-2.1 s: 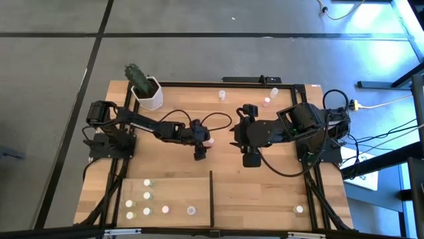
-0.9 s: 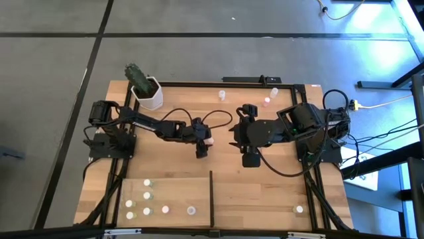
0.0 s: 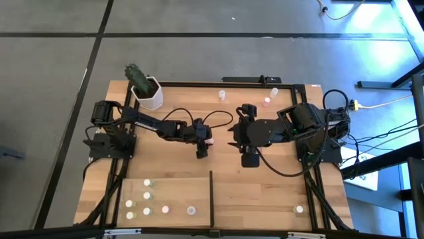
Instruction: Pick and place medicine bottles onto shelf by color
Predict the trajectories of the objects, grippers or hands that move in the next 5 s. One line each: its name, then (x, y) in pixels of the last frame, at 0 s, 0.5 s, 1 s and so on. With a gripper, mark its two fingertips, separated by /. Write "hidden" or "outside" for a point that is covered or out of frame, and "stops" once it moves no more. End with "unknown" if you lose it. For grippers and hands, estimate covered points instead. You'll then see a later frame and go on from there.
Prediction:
pink bottle with white cap: (211, 142) (210, 141) (207, 140) (199, 139) (189, 145) (175, 162) (163, 176) (163, 178) (164, 181) (165, 186) (166, 191)
robot's left gripper: (211, 136)/(212, 144) (211, 137)/(212, 143) (211, 138)/(212, 142) (207, 136)/(208, 140) (189, 139)/(190, 143) (176, 156)/(176, 161) (165, 175)/(164, 179) (163, 176)/(162, 181) (166, 181)/(165, 186) (167, 184)/(166, 189) (167, 189)/(167, 194)
robot's right gripper: (229, 143)/(229, 131) (228, 143)/(229, 131) (228, 143)/(229, 131) (228, 143)/(229, 131) (228, 143)/(228, 131) (228, 143)/(228, 131) (227, 143)/(227, 131) (230, 156)/(228, 144) (232, 163)/(229, 152) stops

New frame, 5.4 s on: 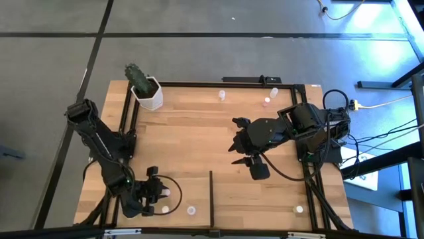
robot's left gripper: (168, 191)/(167, 196) (168, 190)/(167, 195) (168, 190)/(168, 195) (168, 188)/(168, 197) (168, 186)/(168, 200) (168, 180)/(167, 194) (175, 152)/(176, 166) (179, 138)/(182, 151) (179, 126)/(184, 138) (179, 119)/(184, 130) (180, 108)/(186, 119)
robot's right gripper: (232, 163)/(229, 152) (232, 163)/(229, 152) (232, 163)/(229, 152) (232, 163)/(229, 152) (232, 163)/(229, 152) (232, 163)/(229, 152) (232, 163)/(229, 152) (227, 157)/(225, 145) (235, 104)/(243, 99) (253, 97)/(260, 94) (257, 95)/(264, 92)

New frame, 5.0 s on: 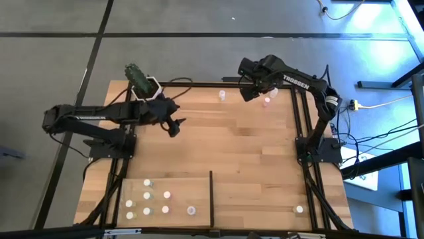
robot's right gripper: (257, 95)/(264, 92) (256, 94)/(262, 92) (255, 94)/(262, 92) (252, 101)/(258, 100) (256, 101)/(262, 99) (250, 101)/(262, 97) (257, 106)/(268, 100) (262, 105)/(273, 99) (261, 105)/(271, 100) stops

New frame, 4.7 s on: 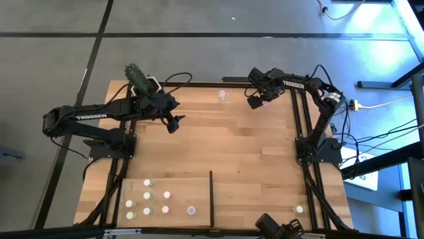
robot's right gripper: (261, 105)/(269, 101) (263, 104)/(268, 101) (264, 103)/(267, 101) (249, 102)/(252, 98) (227, 110)/(228, 105) (221, 122)/(221, 117) (220, 130)/(219, 126) (219, 133)/(218, 128) (219, 135)/(218, 130) (218, 136)/(217, 128) (215, 130)/(213, 122)

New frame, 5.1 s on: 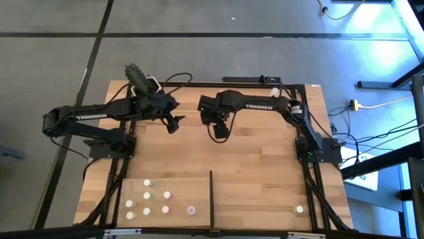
robot's left gripper: (180, 105)/(185, 116) (180, 105)/(185, 116) (191, 110)/(195, 121) (209, 121)/(211, 134) (215, 126)/(216, 138) (215, 128)/(217, 140) (215, 125)/(217, 136) (217, 126)/(218, 137) (216, 127)/(218, 137) stops
robot's right gripper: (216, 129)/(215, 120) (218, 121)/(218, 112) (229, 106)/(230, 96) (236, 102)/(236, 91) stops

